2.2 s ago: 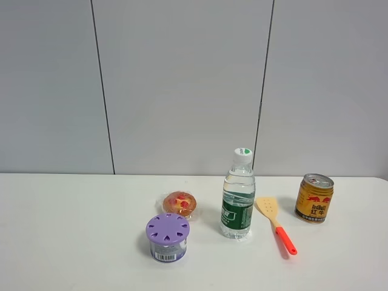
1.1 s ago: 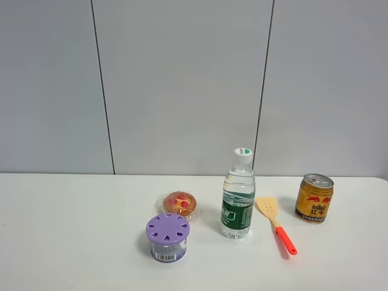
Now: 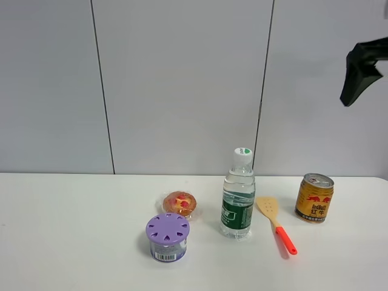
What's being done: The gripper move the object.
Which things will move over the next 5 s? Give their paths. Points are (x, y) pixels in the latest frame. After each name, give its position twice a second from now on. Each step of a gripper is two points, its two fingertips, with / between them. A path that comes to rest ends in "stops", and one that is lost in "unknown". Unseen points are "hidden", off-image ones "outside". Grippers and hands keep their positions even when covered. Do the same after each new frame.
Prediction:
black robot gripper: (346, 106)/(343, 101) (329, 143)/(324, 138) (311, 181)/(305, 175) (281, 213)/(277, 206) (256, 220)/(252, 212) (247, 229)/(246, 218) (234, 226)/(238, 212) (230, 219)/(235, 205) (225, 213)/(232, 198) (221, 217)/(231, 200) (222, 216)/(231, 199)

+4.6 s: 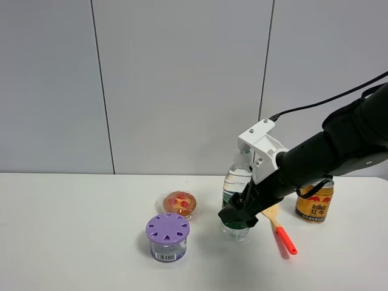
clear water bottle with green label: (238, 195) (237, 194) (237, 192) (207, 138) (153, 73) (99, 117) (75, 177) (78, 185) (81, 194) (83, 202) (84, 203)
black robot gripper: (221, 219)/(231, 202) (222, 215)/(231, 199) (223, 211)/(230, 196) (190, 158)/(199, 142) (131, 94)/(142, 77) (72, 138)/(85, 120) (46, 198)/(60, 179) (50, 208)/(63, 188) (54, 219)/(66, 197) (58, 228)/(69, 206) (59, 229)/(69, 206)

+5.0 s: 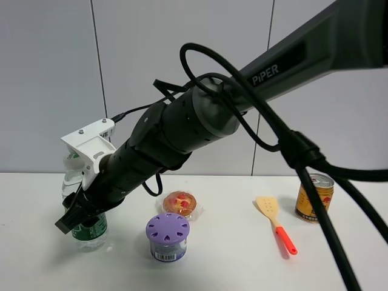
black robot gripper: (59, 229)/(69, 206) (54, 192)/(59, 168) (49, 154)/(50, 129) (56, 91)/(54, 66) outside outside outside outside outside outside outside

